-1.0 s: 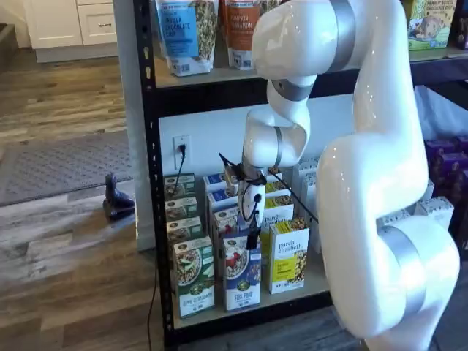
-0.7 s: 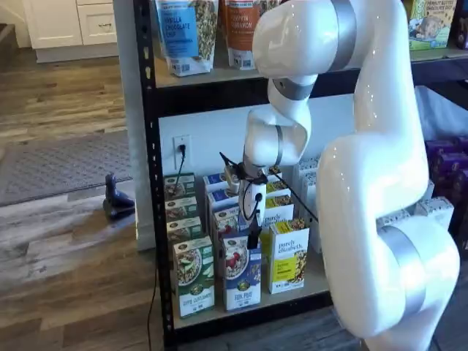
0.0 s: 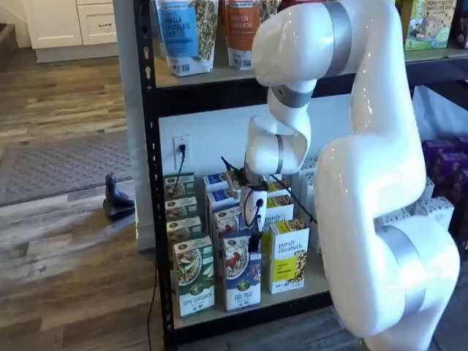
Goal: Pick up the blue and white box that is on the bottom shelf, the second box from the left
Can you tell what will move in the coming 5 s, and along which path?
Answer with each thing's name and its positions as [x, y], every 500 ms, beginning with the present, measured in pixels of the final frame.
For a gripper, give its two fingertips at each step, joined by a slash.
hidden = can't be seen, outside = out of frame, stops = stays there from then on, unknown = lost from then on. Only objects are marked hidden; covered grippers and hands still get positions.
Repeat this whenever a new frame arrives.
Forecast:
gripper: [254, 252]/[248, 240] [251, 252]/[245, 240] [249, 254]/[243, 241] [247, 255]/[241, 242] [246, 257]/[241, 244] [247, 260]/[241, 248] [249, 265]/[242, 252] [249, 269]/[242, 255] [247, 271]/[241, 258] [246, 271]/[242, 261] [246, 271]/[243, 263]

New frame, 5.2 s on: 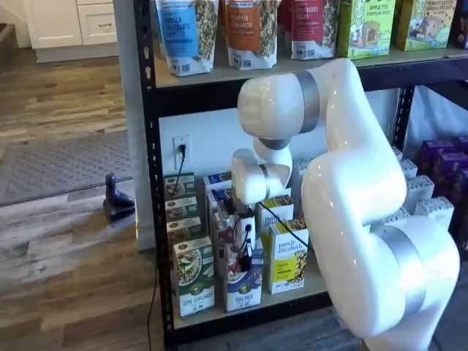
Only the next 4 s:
blue and white Flax Plus box: [243, 273] [246, 275] [247, 275] [246, 276] [247, 277] [248, 277] [253, 276] [259, 274] [263, 271]
gripper: [246, 271]/[243, 263] [248, 270]/[245, 262] [249, 269]/[246, 262] [249, 270]/[246, 263] [250, 271]/[247, 263] [251, 271]/[248, 264] [256, 270]/[253, 263] [263, 268]/[259, 260] [266, 265]/[263, 257]

